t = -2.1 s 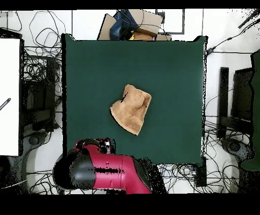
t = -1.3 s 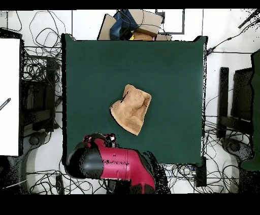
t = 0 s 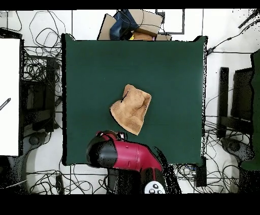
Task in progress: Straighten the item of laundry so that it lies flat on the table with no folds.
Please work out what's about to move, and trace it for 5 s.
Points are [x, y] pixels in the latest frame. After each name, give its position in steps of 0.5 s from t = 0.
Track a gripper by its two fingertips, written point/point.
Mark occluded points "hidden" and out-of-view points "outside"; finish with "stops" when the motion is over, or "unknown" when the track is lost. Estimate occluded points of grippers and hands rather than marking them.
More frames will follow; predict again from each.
robot gripper: [124, 132]/[123, 139] [127, 131]/[126, 138] [130, 130]/[128, 137] [131, 127]/[130, 134] [133, 121]/[132, 129] [135, 114]/[134, 121] [135, 109]/[134, 117] [135, 107]/[134, 114] stops

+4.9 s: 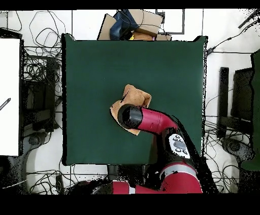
robot gripper: [135, 108]/[134, 114] [135, 108]/[134, 114] [133, 107]/[132, 113] [132, 107]/[130, 112] [132, 105]/[131, 111] [134, 101]/[132, 107] [135, 97]/[134, 102] [135, 95]/[134, 100] [134, 95]/[133, 100] [129, 96]/[128, 101] [129, 97]/[128, 102]

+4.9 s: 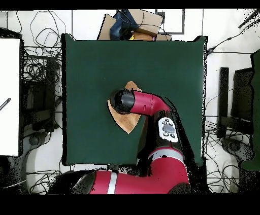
tan towel: [129, 106] [130, 106] [130, 106] [130, 106] [130, 107] [129, 109] [128, 113] [127, 115] [127, 114] [127, 112] [126, 111]
robot gripper: [128, 97]/[127, 102] [130, 98]/[129, 101] [130, 99]/[130, 100] [131, 99]/[130, 100] [130, 99]/[130, 101] [129, 102]/[129, 103] [129, 105]/[128, 106] [128, 107]/[128, 108] [128, 106]/[127, 107] [128, 105]/[127, 106] [127, 103]/[127, 104]

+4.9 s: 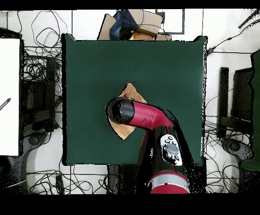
tan towel: [126, 111] [126, 110] [125, 108] [122, 106] [118, 105] [117, 104] [118, 104] [120, 101] stops
robot gripper: [127, 103]/[127, 105] [126, 102]/[126, 103] [126, 101]/[126, 102] [123, 99]/[122, 100] [119, 98]/[118, 99] [118, 96]/[118, 98] [120, 96]/[119, 97] [121, 95]/[120, 99] stops

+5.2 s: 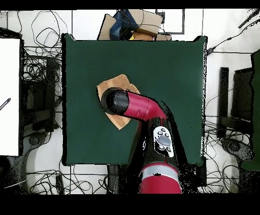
robot gripper: [121, 94]/[119, 100] [121, 96]/[120, 102] [125, 95]/[123, 100] [131, 91]/[129, 97] [130, 90]/[128, 96] [126, 91]/[124, 97] [127, 91]/[125, 96] [127, 91]/[126, 95] stops

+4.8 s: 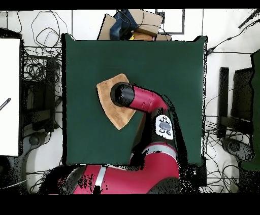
tan towel: [119, 99] [119, 99] [118, 99] [116, 97] [117, 95] [119, 95] [121, 94] stops
robot gripper: [126, 92]/[125, 94] [125, 93]/[125, 94] [123, 92]/[122, 94] [120, 91]/[119, 92] [119, 90]/[119, 91] [122, 91]/[122, 93] [127, 92]/[125, 97] [130, 94]/[127, 100] [126, 97]/[124, 103] [123, 99]/[121, 104] [124, 99]/[122, 104]

